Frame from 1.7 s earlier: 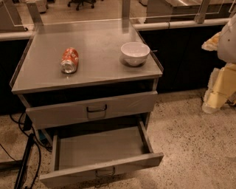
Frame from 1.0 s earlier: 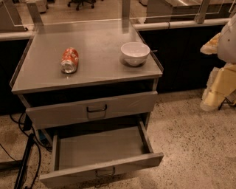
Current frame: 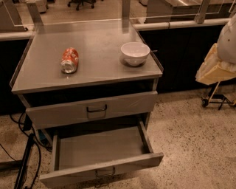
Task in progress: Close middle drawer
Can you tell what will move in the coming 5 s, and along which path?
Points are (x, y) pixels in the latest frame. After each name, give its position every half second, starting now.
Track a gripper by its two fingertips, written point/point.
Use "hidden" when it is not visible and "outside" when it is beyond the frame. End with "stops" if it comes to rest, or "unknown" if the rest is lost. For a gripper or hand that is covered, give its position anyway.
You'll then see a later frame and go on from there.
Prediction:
robot gripper: (198, 80)/(197, 76) (194, 90)/(193, 86) (180, 113)/(180, 109) (166, 134)/(167, 130) (162, 138)/(162, 135) (158, 145)/(158, 142) (154, 152)/(154, 149) (152, 155)/(152, 152) (148, 161)/(149, 158) (145, 166)/(145, 163) (141, 171)/(142, 168)

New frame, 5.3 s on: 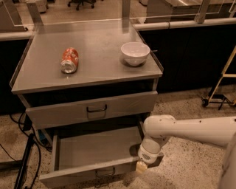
gray drawer with black handle: (101, 153) (101, 153) (101, 153) (101, 153) (101, 153) (101, 153) (101, 152) (100, 146) (100, 143) stops
robot gripper: (139, 172)/(140, 169) (137, 170)/(138, 167) (136, 170)/(136, 167) (134, 172)/(135, 169) (134, 172)/(134, 169) (134, 172)/(135, 169) (131, 180)/(137, 161) (129, 182)/(139, 153) (129, 181)/(138, 156) (132, 175)/(136, 164) (133, 168)/(134, 166)

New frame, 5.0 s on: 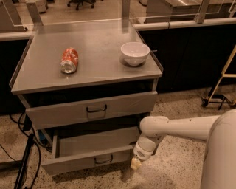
gray drawer with black handle: (100, 143) (100, 143) (100, 143) (100, 143) (100, 142) (100, 141) (100, 141) (98, 133) (98, 130) stops
robot gripper: (133, 168)/(134, 166) (132, 163)/(133, 161) (131, 159)/(131, 156) (129, 156)/(130, 154) (129, 155)/(129, 152) (128, 156)/(130, 151) (126, 159)/(131, 148) (123, 164)/(133, 138) (124, 163)/(133, 141) (127, 158)/(131, 148) (129, 154)/(130, 152)

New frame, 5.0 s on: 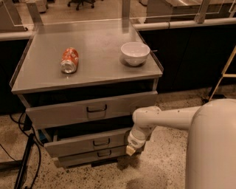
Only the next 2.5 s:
robot gripper: (129, 154)/(130, 152) (129, 151)/(129, 148) (128, 145)/(128, 142) (127, 142)/(128, 140) stops

